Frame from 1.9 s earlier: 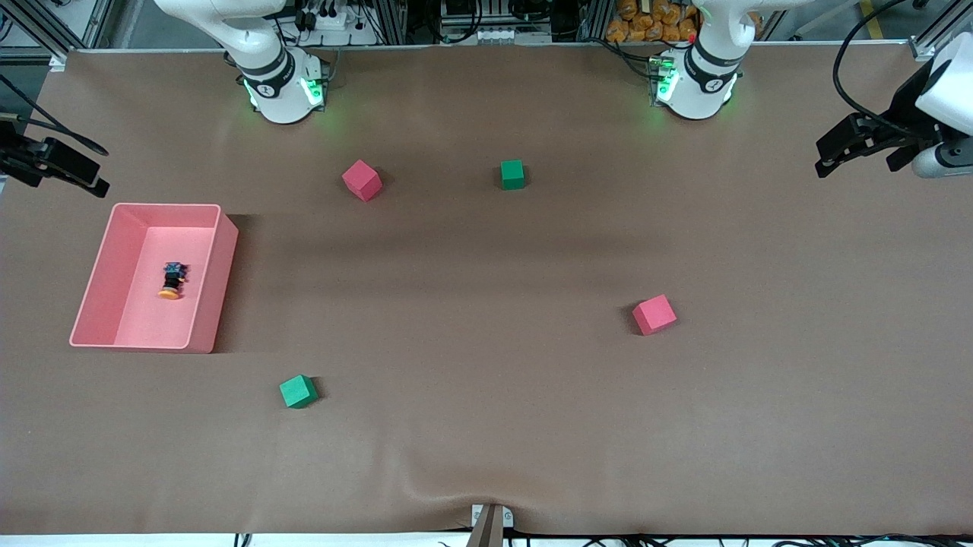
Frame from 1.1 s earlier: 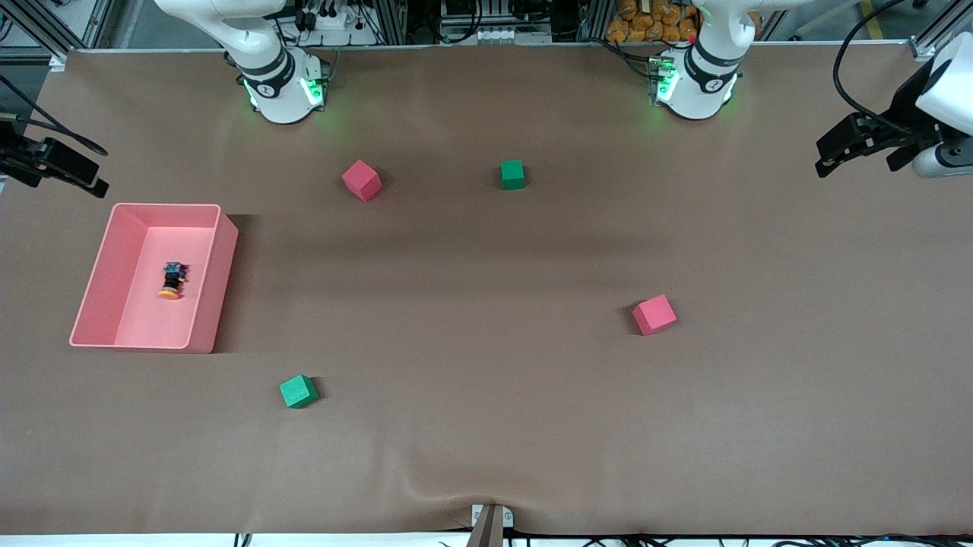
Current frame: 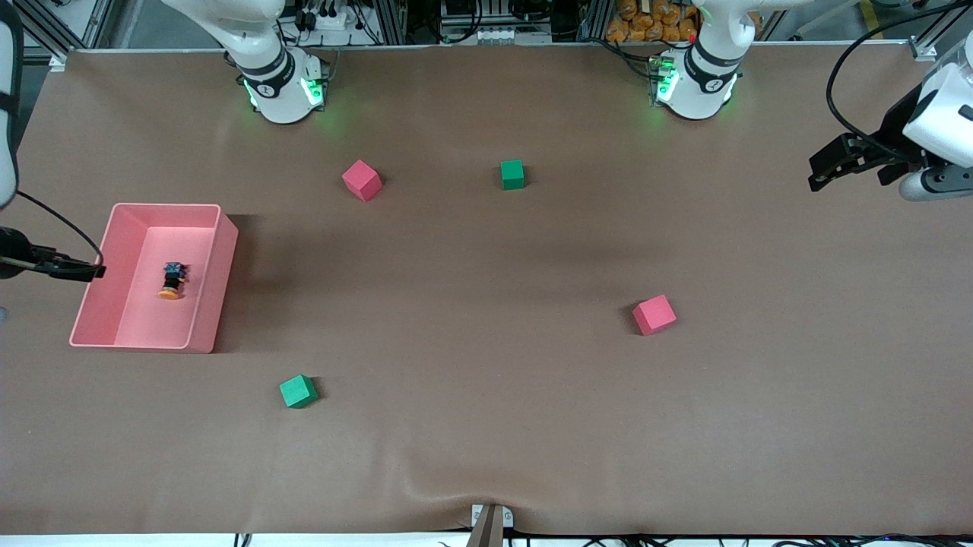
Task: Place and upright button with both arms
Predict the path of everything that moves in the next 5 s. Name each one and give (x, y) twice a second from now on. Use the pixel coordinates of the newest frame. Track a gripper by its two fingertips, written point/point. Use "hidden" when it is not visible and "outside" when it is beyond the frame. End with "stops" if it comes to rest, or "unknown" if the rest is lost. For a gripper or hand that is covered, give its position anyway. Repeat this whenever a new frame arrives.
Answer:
black push button with orange cap: (172, 280) (172, 280) (172, 280) (172, 280) (172, 280) (172, 280) (173, 280) (176, 281) (177, 282) (185, 293) (192, 302)
robot's left gripper: (813, 187)/(877, 180) (809, 196)/(872, 190) (800, 204)/(862, 198) (798, 205)/(859, 199) (789, 205)/(851, 200) (770, 202)/(832, 200) stops
robot's right gripper: (54, 254)/(100, 271) (109, 265)/(150, 271) (148, 272)/(186, 273) (159, 277)/(198, 274) (163, 284)/(201, 281) (154, 280)/(193, 279) (157, 278)/(194, 277) (175, 277)/(193, 277) (173, 279)/(190, 279) (146, 287)/(166, 285) (217, 303)/(238, 292)

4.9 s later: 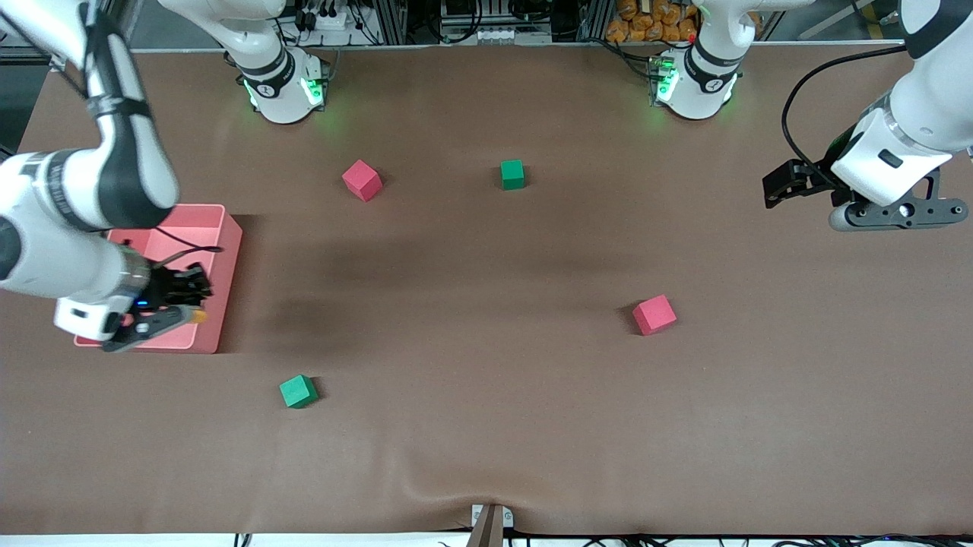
black push button with orange cap: (192, 302) hidden hidden (447, 290) (468, 286) (471, 286) (471, 286) (471, 286) (471, 286) hidden hidden
robot's left gripper: (768, 204)/(830, 202) (751, 234)/(809, 232) (715, 252)/(767, 252) (686, 256)/(735, 257) (649, 261)/(696, 259) (625, 262)/(673, 257) (582, 265)/(628, 259) (510, 278)/(552, 271) (464, 276)/(503, 270) (453, 282)/(491, 276) (450, 283)/(485, 276)
robot's right gripper: (187, 301)/(208, 291) (330, 298)/(347, 283) (403, 289)/(421, 280) (451, 284)/(469, 277) (461, 283)/(478, 278) (450, 290)/(485, 281) (400, 287)/(445, 280) (271, 299)/(322, 296) (118, 270)/(176, 264) (50, 216)/(110, 214) (39, 178)/(101, 174)

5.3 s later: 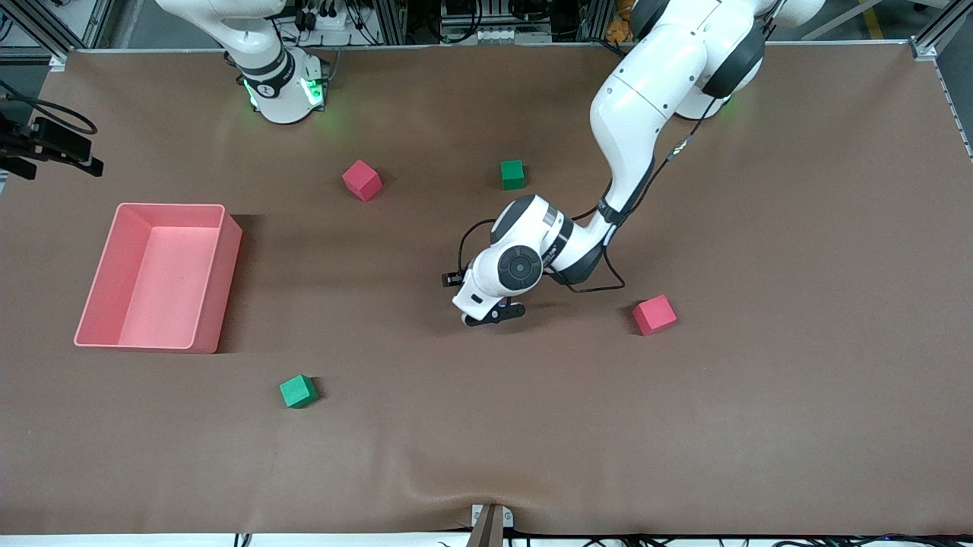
black push button with orange cap: hidden hidden hidden hidden (499, 347) (494, 344) (490, 341) (484, 334) (478, 325) stops
robot's left gripper: (450, 280)/(482, 275) (457, 279)/(474, 276) (458, 287)/(475, 282) (467, 318)/(483, 311) (481, 341)/(498, 333) (491, 353)/(508, 344) (480, 350)/(498, 343) (470, 339)/(488, 335) (468, 331)/(485, 327) (448, 317)/(483, 307) (434, 286)/(470, 269)
robot's right gripper: (38, 173)/(99, 170) (29, 174)/(92, 173) (27, 172)/(89, 174) (30, 172)/(92, 174) (27, 173)/(88, 176) (32, 186)/(92, 189) (6, 191)/(66, 197) outside/(50, 200) stops

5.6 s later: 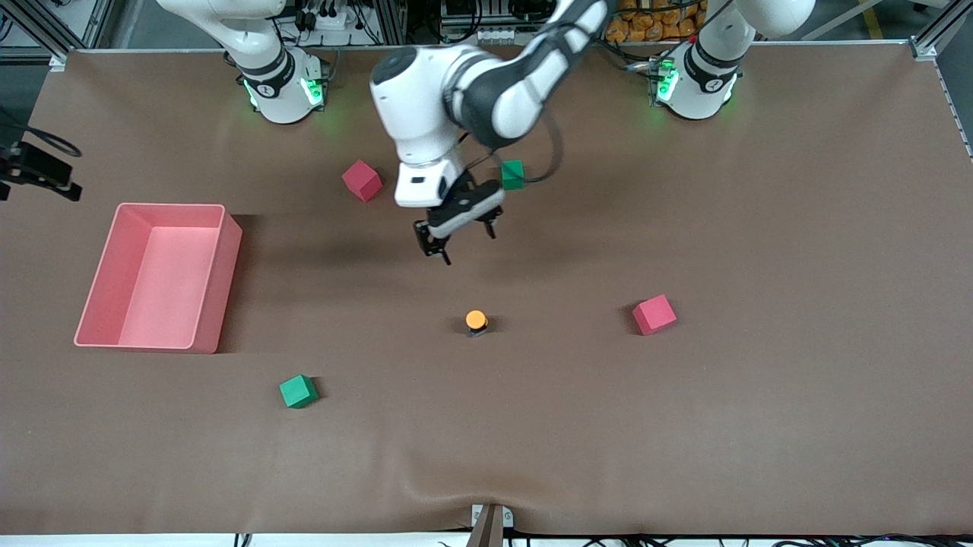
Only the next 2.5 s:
robot's left gripper: (449, 263)/(490, 239) (585, 282)/(635, 252) (731, 299)/(779, 264) (809, 272)/(867, 245) (875, 223)/(937, 209) (840, 191)/(900, 181)

